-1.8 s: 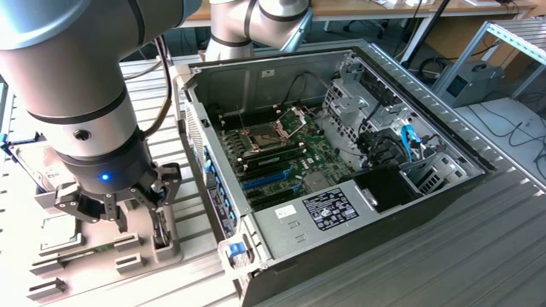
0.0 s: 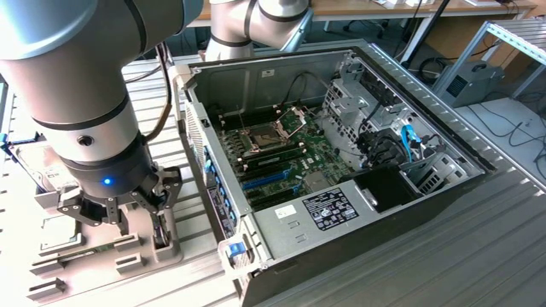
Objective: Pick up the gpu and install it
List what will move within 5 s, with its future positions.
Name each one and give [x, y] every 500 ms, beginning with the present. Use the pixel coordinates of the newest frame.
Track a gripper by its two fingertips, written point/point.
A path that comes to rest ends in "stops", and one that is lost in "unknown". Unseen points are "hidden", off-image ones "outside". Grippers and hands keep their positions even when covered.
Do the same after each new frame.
gripper: [204, 203]/[178, 207] [204, 204]/[179, 208] [204, 204]/[179, 207] [204, 202]/[180, 206] [205, 200]/[180, 204] [211, 194]/[187, 197] [213, 186]/[190, 189] [212, 181]/[189, 183] [212, 183]/[190, 186] [212, 179]/[189, 181] [211, 176]/[189, 179]

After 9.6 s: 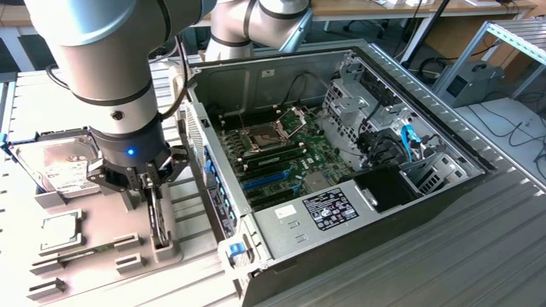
graphics card: [155, 211] [154, 206] [152, 202] [150, 197] [149, 193] [148, 191] [148, 189] [147, 187] [146, 184] [146, 182] [145, 180]
gripper: [206, 180]/[196, 181] [205, 177]/[195, 178] [205, 170]/[194, 171] [204, 162]/[193, 163] [204, 160]/[193, 161] [203, 157]/[193, 158] [203, 155]/[192, 156] [203, 153]/[192, 154] [203, 151]/[192, 152] stops

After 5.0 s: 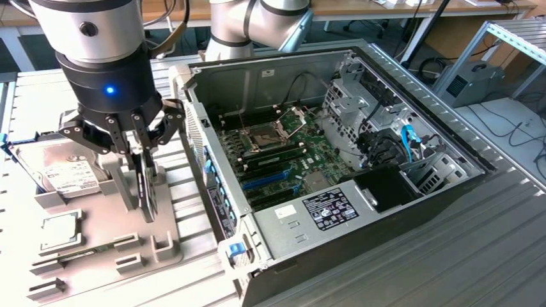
graphics card: [145, 180] [144, 177] [143, 175] [142, 172] [141, 170] [141, 167] [140, 164] [139, 161] [139, 158] [138, 155] [137, 152]
gripper: [203, 146]/[191, 147] [202, 144]/[191, 145] [202, 141]/[191, 142] [202, 139]/[191, 140] [202, 137]/[190, 138] [201, 134]/[190, 135] [201, 132]/[190, 133] [201, 130]/[189, 130] [201, 127]/[189, 128] [201, 124]/[189, 125] [200, 121]/[188, 122]

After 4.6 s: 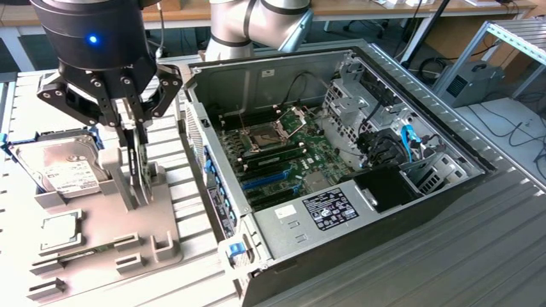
graphics card: [138, 154] [137, 151] [137, 148] [136, 145] [135, 142] [134, 139] [133, 136] [133, 133] [134, 132] [140, 130] [148, 128]
gripper: [201, 124]/[189, 124] [200, 120]/[188, 121] [200, 117]/[188, 118] [200, 115]/[188, 115] [200, 111]/[187, 112] [199, 107]/[187, 108] [199, 104]/[186, 105] [199, 101]/[186, 102] [199, 101]/[186, 102] [205, 101]/[192, 101] [213, 100]/[200, 100]

